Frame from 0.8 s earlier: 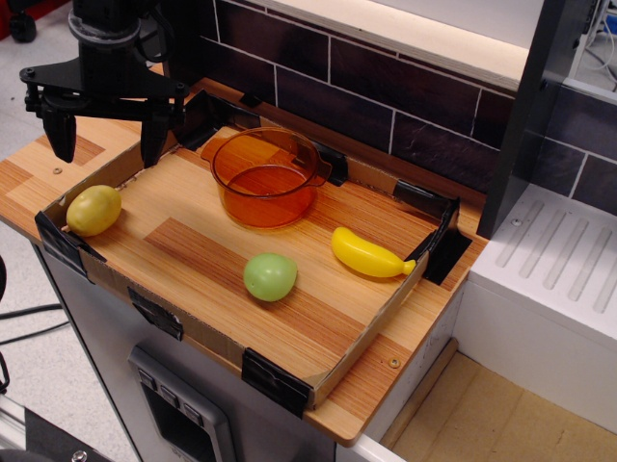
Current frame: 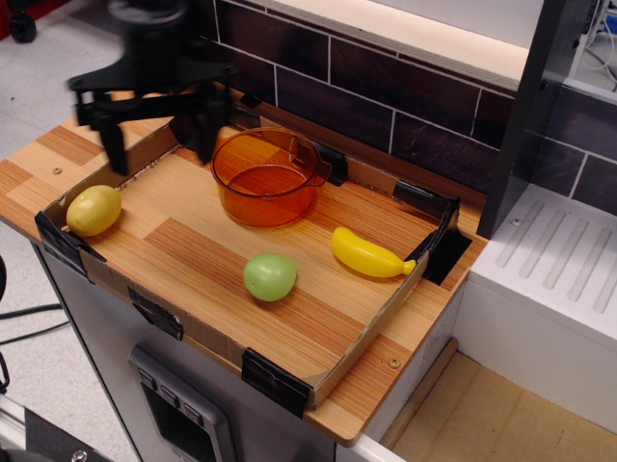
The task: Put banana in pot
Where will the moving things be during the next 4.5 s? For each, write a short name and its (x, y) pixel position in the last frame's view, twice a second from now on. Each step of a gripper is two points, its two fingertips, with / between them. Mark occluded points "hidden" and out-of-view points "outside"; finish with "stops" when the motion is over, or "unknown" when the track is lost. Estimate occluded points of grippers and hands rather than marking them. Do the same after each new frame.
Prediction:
yellow toy banana: (368, 256) (368, 256) (368, 256) (368, 256) (368, 256) (365, 259) (355, 180) (289, 120) (261, 152) (264, 180)
black robot gripper: (121, 175)/(205, 162) (226, 179)/(294, 153) (302, 199)/(357, 164) (335, 244)/(381, 207) (367, 289)/(405, 249) (366, 289)/(387, 262) (353, 209)/(370, 186) (287, 148)/(300, 128) (248, 164)/(267, 140) (238, 163)/(266, 128)

